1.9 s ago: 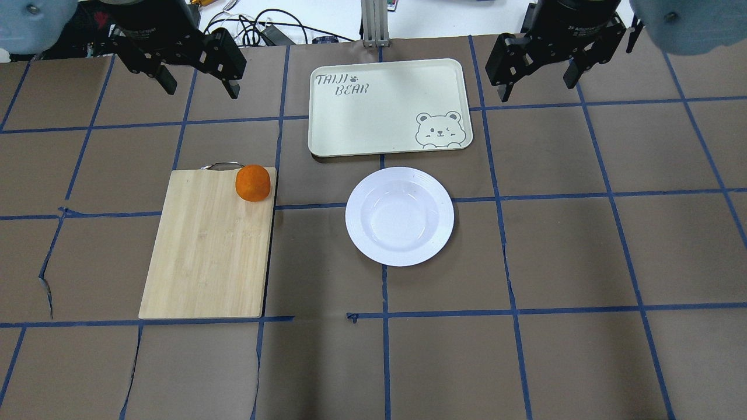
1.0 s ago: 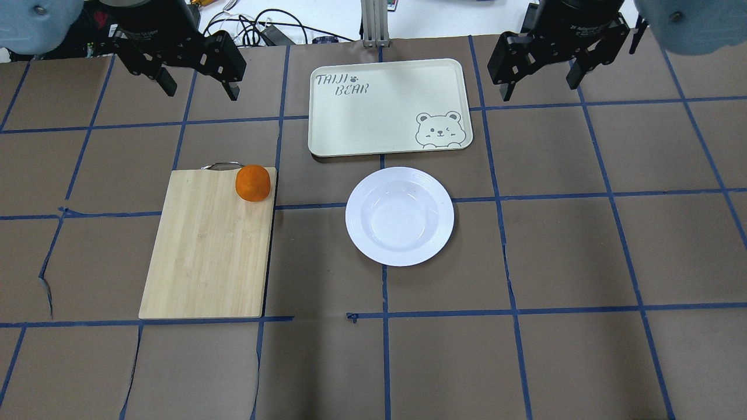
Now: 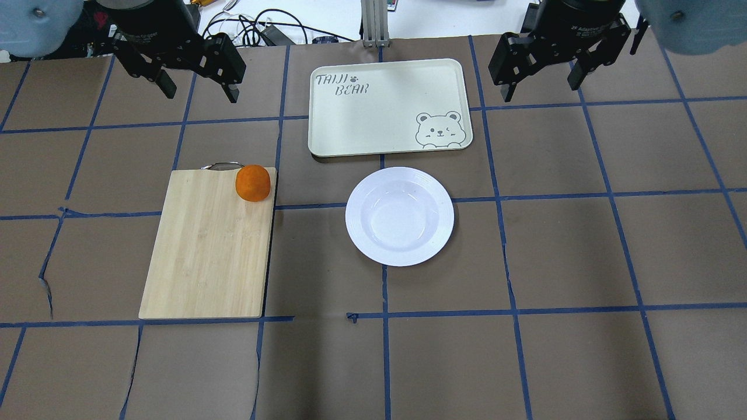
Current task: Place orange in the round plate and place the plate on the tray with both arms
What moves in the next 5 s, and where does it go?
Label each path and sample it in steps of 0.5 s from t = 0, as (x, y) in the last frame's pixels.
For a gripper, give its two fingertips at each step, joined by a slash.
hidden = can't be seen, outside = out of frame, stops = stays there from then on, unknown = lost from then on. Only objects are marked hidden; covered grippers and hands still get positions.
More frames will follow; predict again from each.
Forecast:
orange: (253, 183) (253, 183) (253, 183) (253, 183) (253, 183) (252, 182) (251, 181) (249, 178) (247, 174) (282, 170) (361, 193)
robot's left gripper: (175, 94)/(233, 97) (179, 99)/(235, 102) (202, 139)/(252, 142) (229, 173)/(272, 175) (242, 187)/(282, 189) (238, 189)/(277, 192) (232, 183)/(272, 188) (231, 176)/(270, 181) (236, 170)/(267, 176) (269, 166)/(301, 167) (344, 193)/(377, 184)

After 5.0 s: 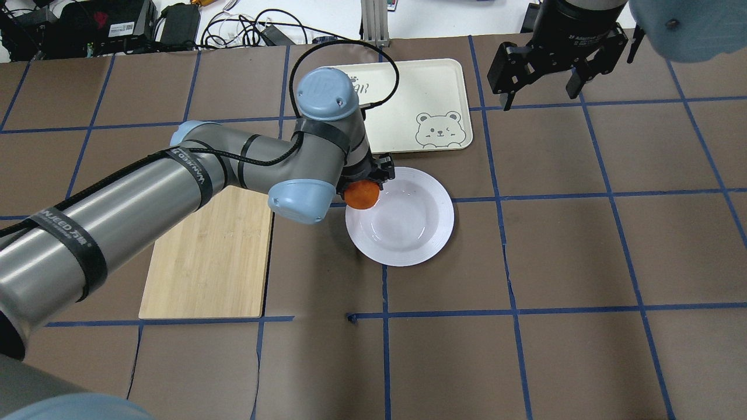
orange: (361, 192) (390, 214) (405, 220) (410, 218) (416, 215) (418, 213) (416, 215) (414, 218) (410, 222) (407, 225) (403, 225)
robot's left gripper: (343, 192)/(376, 184) (382, 221)/(414, 209) (377, 206)/(417, 192) (341, 170)/(386, 157) (295, 130)/(351, 119) (263, 127)/(324, 123) (208, 134)/(268, 136) (192, 132)/(255, 134) (187, 129)/(250, 127) (185, 131)/(248, 129) (181, 131)/(245, 128)
robot's right gripper: (506, 105)/(567, 95) (507, 118)/(567, 108) (514, 114)/(574, 106) (499, 125)/(550, 127) (461, 171)/(502, 177) (432, 195)/(470, 202) (430, 196)/(467, 203) (426, 201)/(463, 207) (423, 206)/(459, 216) (420, 208)/(454, 219) (424, 212)/(445, 219)

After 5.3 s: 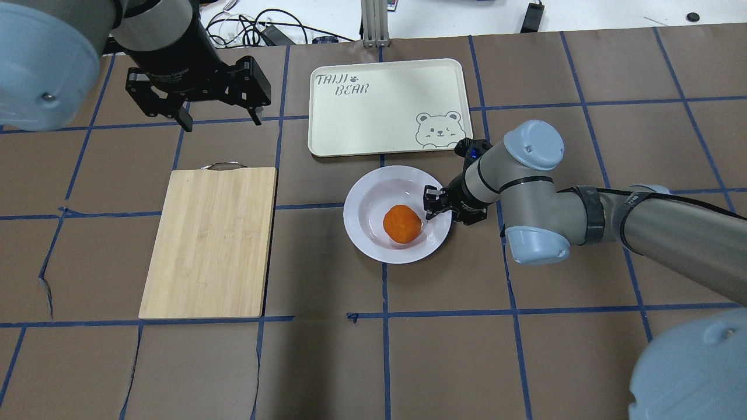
orange: (402, 224) (405, 224) (398, 214) (380, 190) (378, 152) (375, 115) (374, 84) (374, 77) (376, 85) stops
round white plate: (397, 213) (401, 214) (403, 208) (404, 192) (402, 151) (400, 111) (394, 85) (391, 83) (390, 91) (389, 97) (388, 99)
robot's left gripper: (193, 126)/(256, 119) (196, 107)/(257, 103) (198, 113)/(258, 111) (197, 117)/(258, 116) (197, 117)/(257, 116) (198, 119)/(258, 118) (200, 123)/(259, 122) stops
robot's right gripper: (428, 215)/(441, 219) (432, 217)/(439, 219) (434, 206)/(439, 207) (436, 197)/(438, 198) (437, 156)/(439, 157) (430, 115)/(432, 116) (420, 80)/(421, 82) (417, 85)/(418, 86) (416, 93)/(418, 94) (417, 100)/(419, 102) (422, 82)/(447, 102)

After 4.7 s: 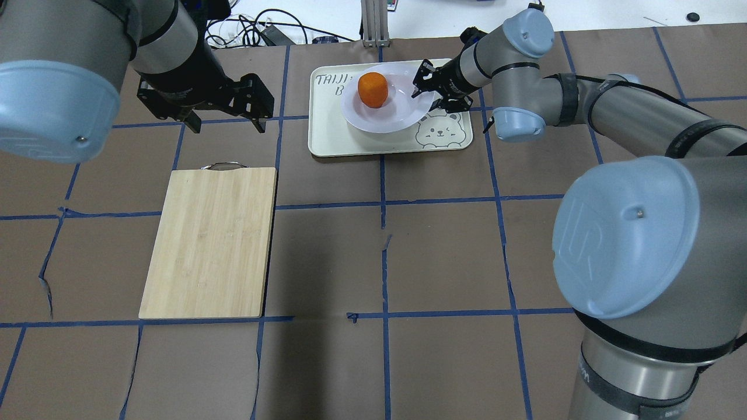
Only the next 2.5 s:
robot's right gripper: (417, 95)/(428, 104) (434, 74)/(466, 95) (485, 73)/(528, 84) (518, 82)/(578, 86) (540, 92)/(604, 85) (539, 96)/(604, 88)

